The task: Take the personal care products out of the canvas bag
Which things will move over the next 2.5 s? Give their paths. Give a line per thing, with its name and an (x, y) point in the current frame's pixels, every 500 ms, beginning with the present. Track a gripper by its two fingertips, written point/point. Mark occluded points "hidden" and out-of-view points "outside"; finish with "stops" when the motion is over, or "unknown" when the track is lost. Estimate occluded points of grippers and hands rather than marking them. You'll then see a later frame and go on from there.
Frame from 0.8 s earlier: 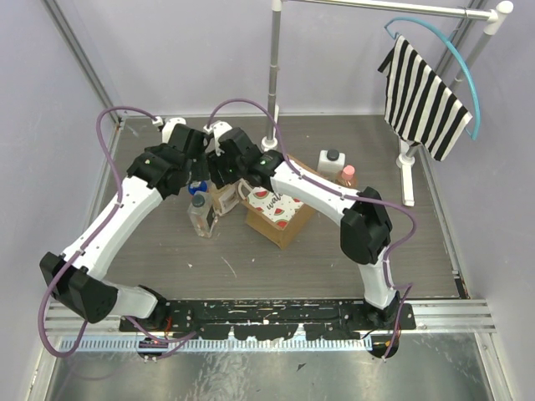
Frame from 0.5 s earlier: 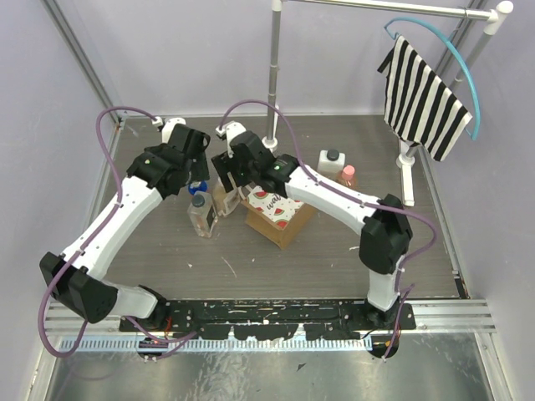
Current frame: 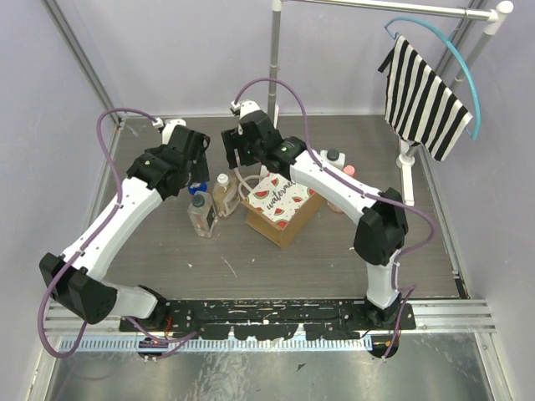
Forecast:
watermelon-print canvas bag: (283, 204) (283, 204) (278, 200) (277, 199) (284, 198) (282, 219)
robot's right gripper: (228, 158)/(250, 150) (226, 170)/(248, 166) (230, 154)/(231, 154) (226, 163)/(245, 159) (238, 151)/(238, 151) (297, 164)/(307, 162)

